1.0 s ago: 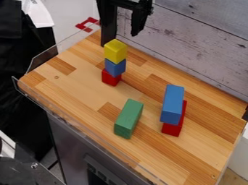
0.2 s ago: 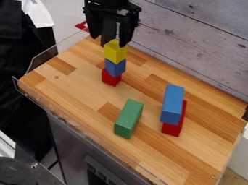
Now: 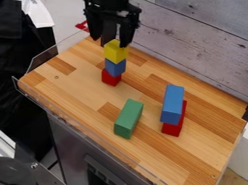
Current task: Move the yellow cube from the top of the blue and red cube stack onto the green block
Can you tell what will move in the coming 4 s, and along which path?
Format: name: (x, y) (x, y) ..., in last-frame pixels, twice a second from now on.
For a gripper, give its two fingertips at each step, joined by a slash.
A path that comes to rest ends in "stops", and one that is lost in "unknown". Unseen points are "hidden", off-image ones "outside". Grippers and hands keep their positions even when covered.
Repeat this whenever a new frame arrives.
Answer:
yellow cube: (115, 51) (115, 52) (112, 52) (116, 50) (122, 63) (121, 94) (122, 104) (124, 109) (125, 111)
black robot gripper: (95, 39)/(123, 48) (100, 55)/(121, 62) (98, 60)/(117, 65) (102, 59)/(122, 65) (107, 72)/(128, 78) (106, 105)/(128, 111) (106, 115)/(130, 122) (106, 120)/(133, 127) (106, 122)/(134, 131)

